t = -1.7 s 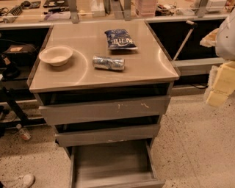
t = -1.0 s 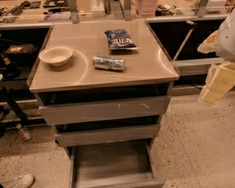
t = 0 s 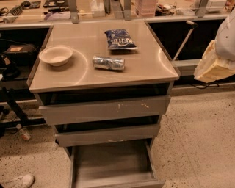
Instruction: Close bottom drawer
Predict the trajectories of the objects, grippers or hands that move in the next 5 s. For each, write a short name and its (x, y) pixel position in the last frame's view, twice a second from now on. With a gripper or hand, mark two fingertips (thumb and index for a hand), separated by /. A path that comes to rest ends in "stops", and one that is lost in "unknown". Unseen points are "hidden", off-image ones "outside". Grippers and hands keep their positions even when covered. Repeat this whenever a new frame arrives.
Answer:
robot gripper with yellow fingers: (196, 78)/(195, 74) (197, 93)/(196, 88) (198, 107)/(197, 102) (198, 123)/(197, 118) (196, 142)/(194, 137) (193, 160)/(191, 155) (184, 177)/(182, 173) (176, 187)/(174, 185) outside outside outside

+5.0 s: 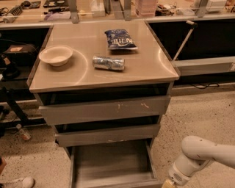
grey wooden drawer: (113, 167) (113, 167) (113, 167) (113, 167) (113, 167) (113, 167) (113, 167) (113, 166) (113, 165) (112, 162) (112, 160)
robot gripper with yellow fingers: outside outside outside outside outside outside outside (145, 187)/(146, 187) (144, 187)/(145, 186) (141, 183)/(142, 180) (138, 178)/(138, 175)

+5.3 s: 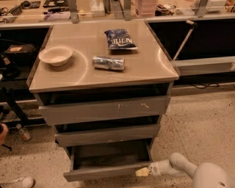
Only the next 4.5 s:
grey wooden drawer: (111, 158) (111, 156) (111, 155) (111, 154) (111, 152) (110, 150) (110, 149) (110, 147) stops
black VR controller: (0, 129) hidden hidden hidden (1, 152) (5, 154) (8, 151) (10, 147) hidden hidden
robot gripper with yellow fingers: (136, 175)/(136, 172) (135, 171)/(135, 168) (136, 167)/(136, 164) (136, 166)/(136, 163) (137, 163)/(137, 160) (137, 159)/(137, 156) (136, 158)/(136, 155) (134, 155)/(135, 153) (134, 154)/(134, 152) (133, 154)/(133, 151)
human hand: (0, 127)/(3, 124) (0, 127)/(2, 123) outside outside (2, 149)/(10, 147) (7, 150)/(16, 149) (12, 147)/(22, 147) (13, 142)/(23, 142) outside outside

